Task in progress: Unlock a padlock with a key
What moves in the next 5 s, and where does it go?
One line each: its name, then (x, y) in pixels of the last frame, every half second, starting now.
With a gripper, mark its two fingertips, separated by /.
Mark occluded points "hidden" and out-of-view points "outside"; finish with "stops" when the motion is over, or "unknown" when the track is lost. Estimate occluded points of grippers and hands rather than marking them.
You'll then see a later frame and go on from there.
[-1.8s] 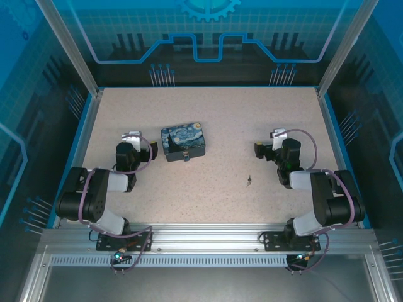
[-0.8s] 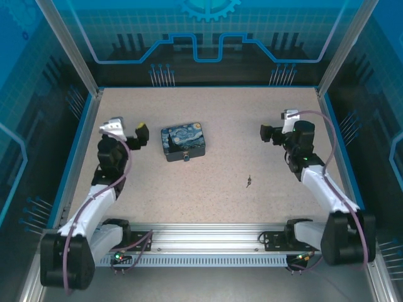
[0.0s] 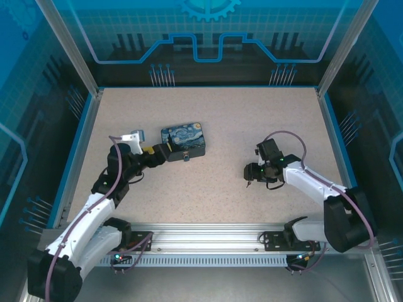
robot's right gripper: (249, 174)/(261, 176) (249, 179)/(256, 180) (248, 177)/(253, 178) (243, 177)/(246, 177) (238, 172)/(245, 171) (240, 176)/(247, 175) (243, 178)/(247, 178) (244, 177)/(245, 177) (241, 177)/(241, 177) (239, 176)/(239, 176) (237, 178)/(242, 178)

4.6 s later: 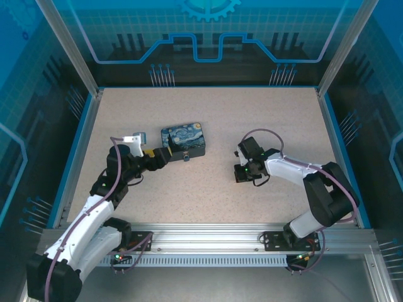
robot's left gripper: (151, 149)/(167, 147) (151, 148)/(166, 147) (150, 148)/(166, 147) (149, 149)/(165, 148) (149, 148)/(165, 148) (149, 149)/(165, 149) (149, 150)/(165, 150) (148, 149)/(165, 149) (149, 150)/(166, 149) (175, 148)/(186, 146) (190, 151)/(197, 144)
robot's right gripper: (239, 177)/(239, 177) (237, 179)/(243, 178) (232, 174)/(239, 172) (229, 179)/(238, 176) (233, 186)/(242, 183) (234, 187)/(240, 185) (236, 185)/(237, 185) (237, 185)/(237, 185) (238, 184)/(238, 184) (229, 169)/(229, 169) (219, 157)/(219, 157)

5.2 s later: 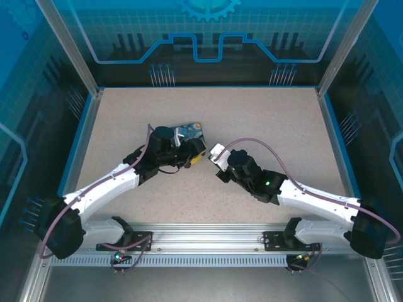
small metal keys on a ring: hidden hidden hidden (213, 155) (213, 155) (215, 157) (215, 156) (219, 157) (224, 160) (221, 157) (215, 151)
robot's left gripper: (199, 152)/(205, 145) (208, 155)/(212, 150) (211, 151)/(211, 151) (208, 149)/(209, 149) (208, 147)/(208, 147) (210, 151)/(210, 151) (211, 152)/(211, 152) (198, 138)/(207, 146) (168, 143)/(184, 145) (169, 161)/(185, 161) (165, 158)/(182, 156)
robot's right gripper: (217, 156)/(218, 156) (217, 156)/(217, 156) (217, 156)/(217, 156) (217, 161)/(227, 150) (215, 162)/(217, 152) (214, 162)/(215, 156) (216, 157)/(216, 157) (219, 158)/(219, 158) (227, 158)/(227, 158) (223, 161)/(223, 161) (213, 147)/(213, 147)

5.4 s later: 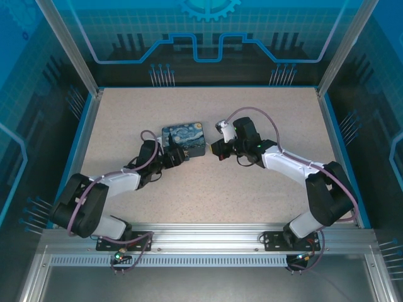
small metal keys on a ring: (210, 146) (211, 132) hidden hidden hidden hidden (196, 143) (197, 139) hidden hidden hidden
Starry Night tin box: (184, 141) (184, 140) (185, 140) (188, 144) (190, 149) (190, 149) (190, 149) (190, 149) (191, 147) (193, 145) (195, 144)
small blue padlock: (186, 157) (186, 157) (187, 157) (187, 161) (189, 165) (189, 165) (189, 165) (189, 165) hidden hidden hidden
robot's left gripper: (164, 155)/(180, 151) (154, 142)/(170, 136) (162, 139)/(175, 134) (166, 139)/(179, 135) (162, 140)/(180, 137) (161, 164)/(178, 165) (171, 171)/(186, 170) (174, 166)/(188, 163) (177, 161)/(191, 161) (183, 157)/(195, 157) (188, 155)/(198, 156)
robot's right gripper: (211, 146)/(212, 146) (213, 132)/(213, 132) (210, 132)/(210, 132) (211, 143)/(211, 143) (217, 150)/(217, 150) (218, 141)/(218, 141) (197, 143)/(198, 143) (199, 140)/(199, 140) (202, 140)/(202, 140) stops

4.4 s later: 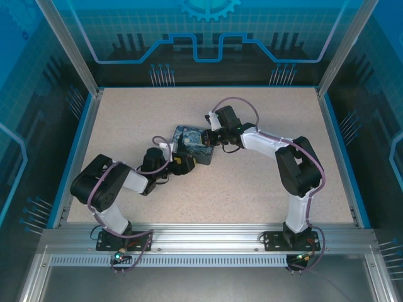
small metal keys on a ring: hidden hidden hidden hidden hidden hidden hidden hidden (208, 140) (206, 149) (205, 158)
robot's left gripper: (182, 157)/(194, 158) (187, 155)/(198, 156) (193, 157)/(201, 158) (194, 156)/(200, 154) (194, 155)/(199, 154) (193, 155)/(198, 154) (193, 155)/(197, 153) (192, 155)/(195, 154) stops
robot's right gripper: (203, 139)/(203, 139) (203, 139)/(203, 138) (203, 138)/(203, 138) (203, 138)/(203, 138) (203, 138)/(203, 138) (203, 138)/(203, 138) (203, 139)/(203, 139) (203, 139)/(204, 139) (213, 142)/(213, 142) (212, 165)/(212, 165) (207, 160)/(207, 160)

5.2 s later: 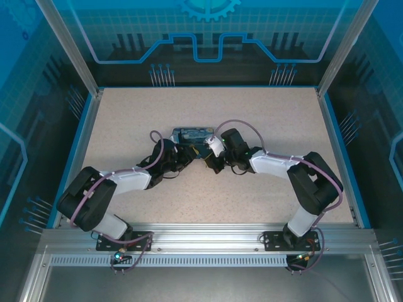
robot's right gripper: (206, 160)/(206, 160) (205, 158)/(205, 158) (205, 158)/(205, 158) (205, 159)/(205, 159) (205, 157)/(205, 157) (204, 156)/(204, 156) (202, 154)/(202, 154) (207, 156)/(211, 153) (205, 154)/(209, 150) (203, 155)/(206, 152) (204, 159)/(207, 157)

